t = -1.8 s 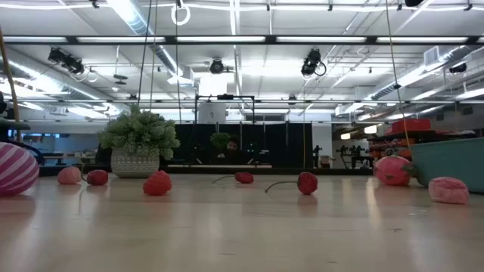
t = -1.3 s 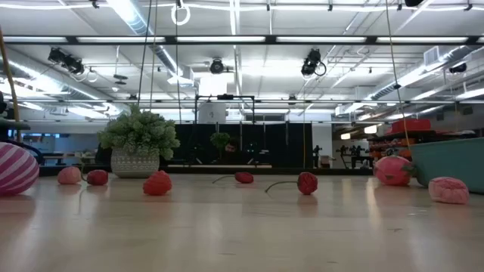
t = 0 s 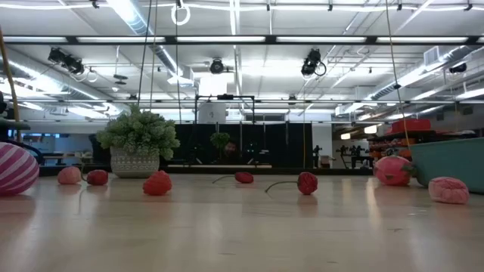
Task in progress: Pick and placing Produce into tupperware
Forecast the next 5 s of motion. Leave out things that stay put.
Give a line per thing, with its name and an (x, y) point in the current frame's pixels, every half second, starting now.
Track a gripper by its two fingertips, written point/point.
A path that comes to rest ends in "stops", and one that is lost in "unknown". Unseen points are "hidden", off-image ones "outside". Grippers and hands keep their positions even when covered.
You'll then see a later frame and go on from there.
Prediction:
robot's left gripper: outside outside outside outside (146, 5)/outside (146, 4)/outside (144, 6)/outside (142, 10)/(140, 4) stops
robot's right gripper: outside outside outside (339, 31)/(338, 33) (321, 62)/(320, 64) (317, 84)/(319, 86) (272, 93)/(268, 101) (231, 141)/(227, 140) (223, 164)/(223, 162) (230, 171)/(229, 170) (235, 192)/(235, 191)

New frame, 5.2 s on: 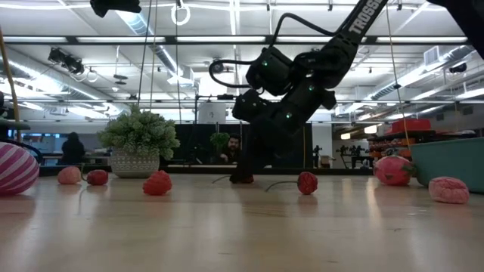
red cherry with stem: (244, 178) (244, 175) (330, 104) (427, 94) hidden hidden hidden hidden hidden hidden hidden
teal plastic tub: (451, 165) (451, 165) (451, 165) (451, 165) (451, 165) (451, 165) (451, 165) (459, 165) (467, 165) stops
robot's left gripper: (142, 10)/(141, 4) (142, 10)/(141, 4) (142, 10)/(140, 4) (135, 20)/(133, 15) (135, 21)/(133, 16) (135, 21)/(133, 16) (135, 21)/(133, 16) (135, 20)/(133, 15) (133, 23)/(131, 18) (124, 33)/(123, 28) (124, 33)/(123, 28)
robot's right gripper: (233, 184)/(234, 183) (233, 171)/(233, 171) (324, 108)/(325, 109) (424, 107)/(426, 107) (482, 163)/(482, 161) outside outside (482, 112)/(481, 114) outside/(400, 35) outside/(467, 157) outside

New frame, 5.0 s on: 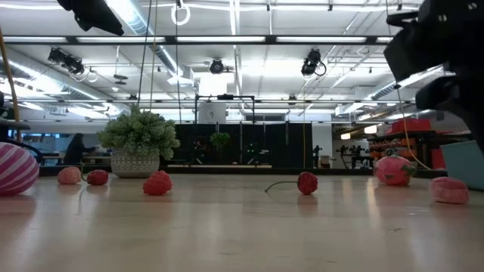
pink plush fruit: (448, 190) (448, 190) (446, 190) (411, 188) stops
red plush fruit: hidden hidden hidden (467, 101) (475, 119) hidden hidden hidden hidden hidden hidden
teal plastic tub: (467, 165) (467, 165) (467, 165) (467, 165) (467, 165) (464, 165) (461, 165) stops
robot's left gripper: (124, 33)/(123, 28) (124, 33)/(123, 28) (124, 33)/(123, 28) (124, 33)/(123, 28) (124, 33)/(123, 28) (124, 33)/(123, 28) (126, 32)/(124, 26) (135, 48)/(134, 42) (115, 92)/(112, 89) (89, 133)/(87, 136) (86, 150)/(88, 154)
robot's right gripper: outside outside (472, 196)/(471, 196) (420, 106)/(420, 106) (439, 118)/(439, 118) (447, 150)/(447, 150) (435, 150)/(442, 146) (367, 72)/(373, 71) (334, 35)/(341, 34) (331, 37)/(339, 37) (332, 31)/(340, 32)

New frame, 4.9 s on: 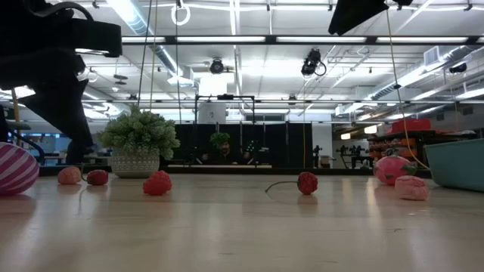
red cherry with stem: (97, 178) (97, 178) (116, 162) (221, 88) (370, 1) (477, 60) hidden hidden hidden hidden hidden
robot's left gripper: (87, 145)/(89, 149) (83, 171)/(87, 177) (90, 167)/(90, 168) (200, 83)/(200, 83) outside (464, 51)/(464, 51) outside (470, 119)/outside (401, 110)/(411, 107) (260, 62)/(262, 63) outside
robot's right gripper: (331, 33)/(339, 34) (333, 29)/(340, 30) (333, 29)/(340, 30) (363, 0)/(368, 6) outside outside outside outside outside (402, 17)/(404, 26) (356, 14)/(352, 33)

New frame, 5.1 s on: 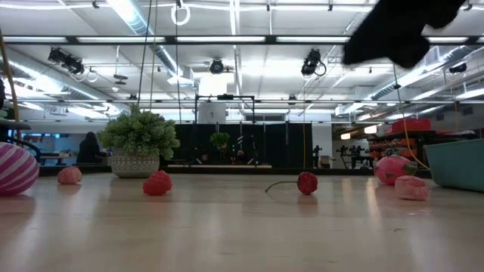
red cherry with stem: (306, 183) (310, 184) (313, 184) (316, 185) (318, 183) (348, 135) hidden hidden hidden hidden hidden
robot's right gripper: (343, 53)/(342, 65) (310, 132)/(309, 140) (287, 153)/(287, 159) (306, 191)/(306, 189) (311, 192)/(313, 191) (310, 127)/(311, 130) (440, 96)/(442, 98) (481, 127)/(482, 127) (478, 120)/(481, 125) (412, 71)/(398, 88) (417, 188)/(405, 182)

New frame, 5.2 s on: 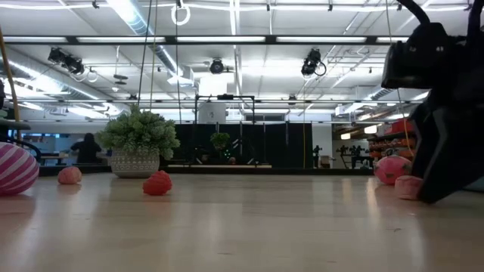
pink plush fruit: (411, 188) (411, 188) (409, 189) (409, 189) (410, 177) (411, 146) hidden hidden hidden hidden hidden
robot's left gripper: outside outside outside outside outside outside outside outside outside (151, 5)/(151, 2) (74, 87)/(77, 88)
robot's right gripper: (418, 205)/(407, 195) (403, 178)/(400, 177) (400, 176)/(398, 176) (388, 183)/(389, 183) (395, 197)/(396, 196) (394, 150)/(395, 152) (453, 114)/(456, 116) outside outside (383, 66)/(393, 74) (379, 60)/(388, 68)

